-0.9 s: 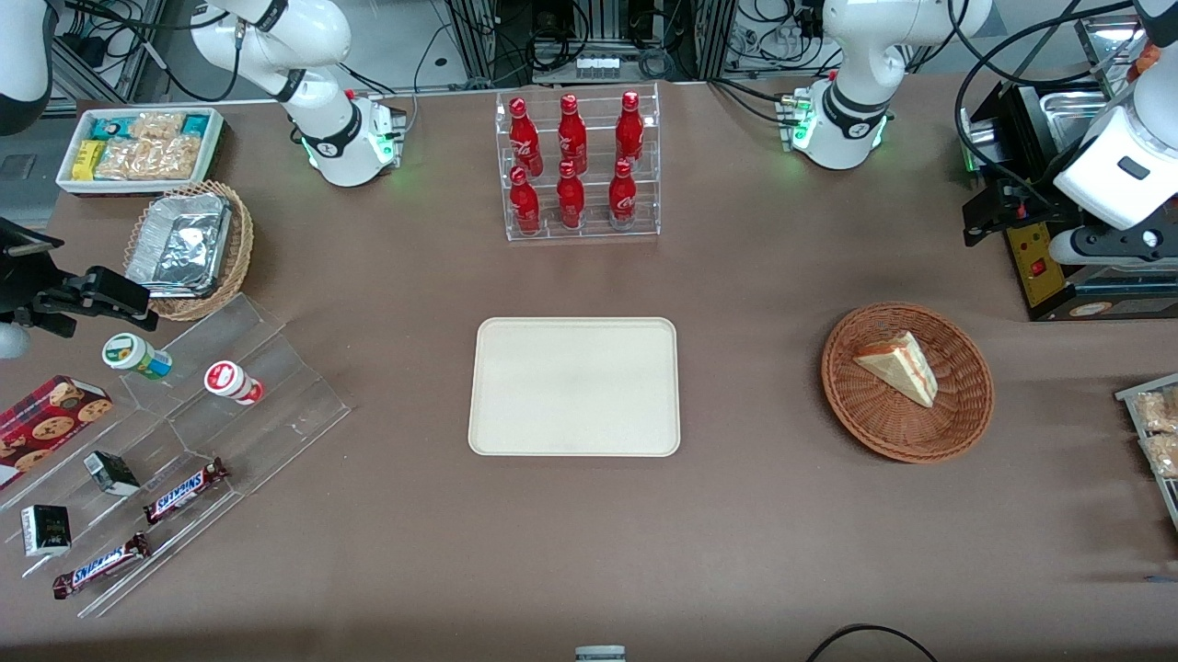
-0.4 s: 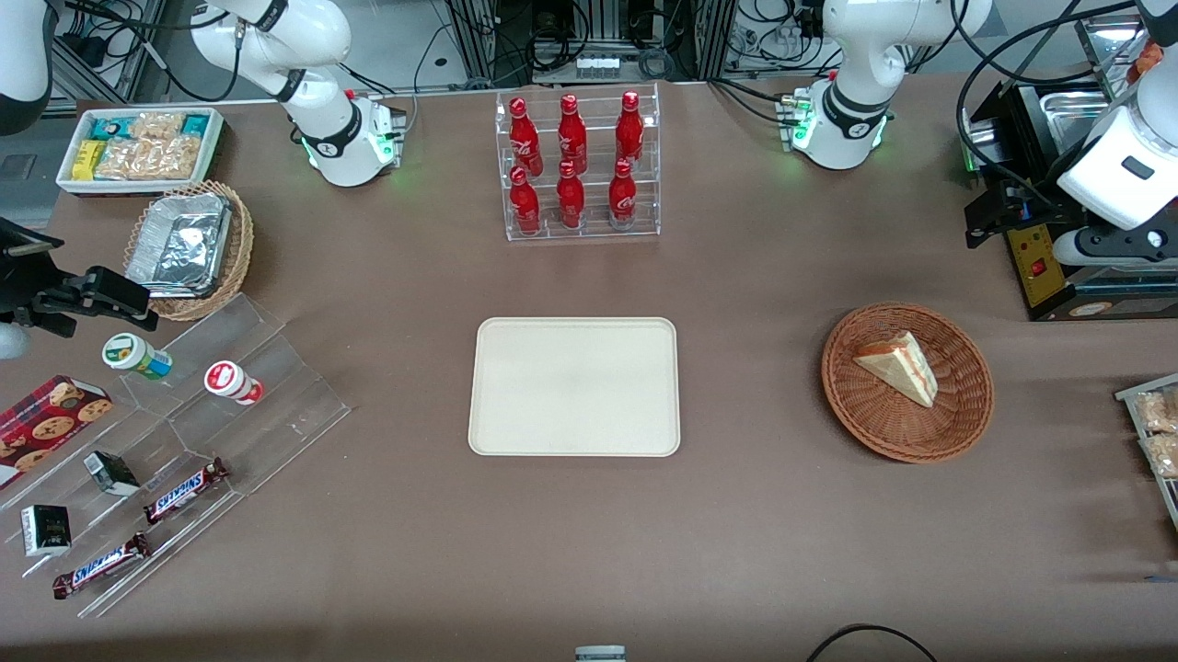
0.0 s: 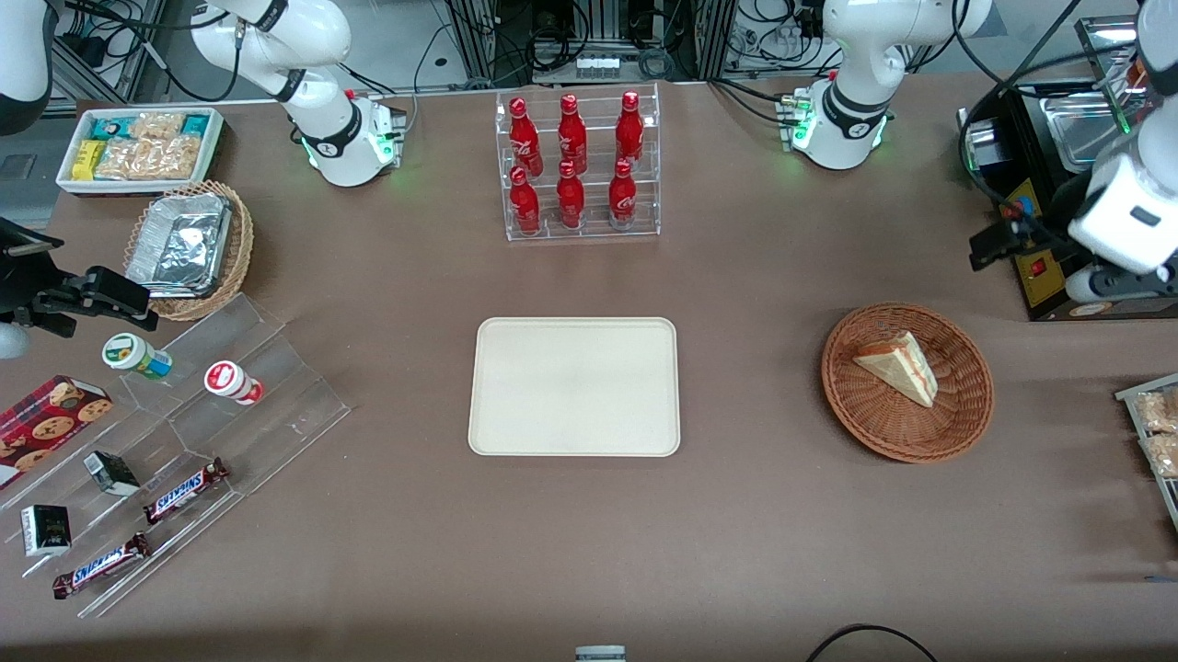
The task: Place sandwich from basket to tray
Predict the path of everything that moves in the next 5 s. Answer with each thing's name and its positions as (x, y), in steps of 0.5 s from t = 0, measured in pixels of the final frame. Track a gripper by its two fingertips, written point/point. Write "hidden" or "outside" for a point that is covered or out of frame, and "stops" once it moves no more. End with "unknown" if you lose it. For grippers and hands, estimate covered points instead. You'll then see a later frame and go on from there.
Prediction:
triangular sandwich: (898, 368) (898, 368) (898, 368) (898, 368) (898, 368) (883, 372) (840, 382) (796, 393) (735, 398) (664, 390) (635, 391)
gripper: (977, 265)/(1051, 254) (967, 328)/(1024, 297) (946, 366)/(982, 325) (920, 374)/(945, 334) (906, 382)/(926, 342) (887, 380)/(907, 344) (891, 369)/(900, 355) (836, 370)/(848, 360) (721, 375)/(735, 370) (654, 370)/(665, 369) (627, 375)/(638, 375)

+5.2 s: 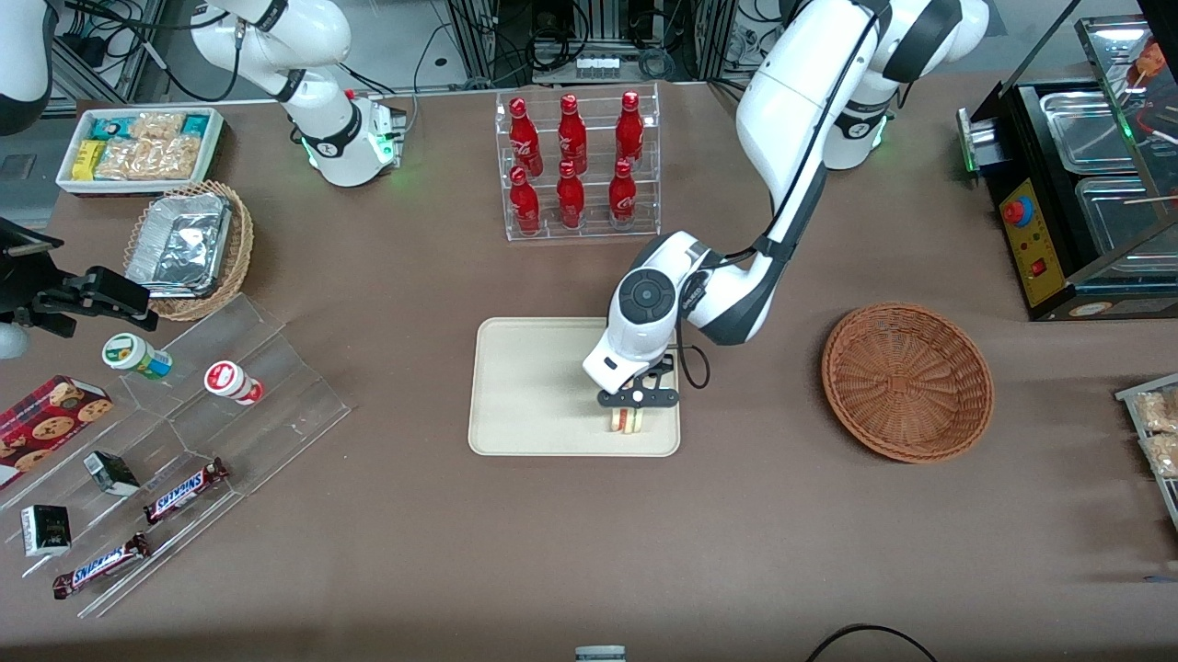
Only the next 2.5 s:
gripper: (626, 377)/(637, 377) (615, 378)/(647, 377) (630, 377)/(683, 372) (754, 376)/(815, 360) (894, 349)/(961, 334) (977, 291)/(1051, 280)

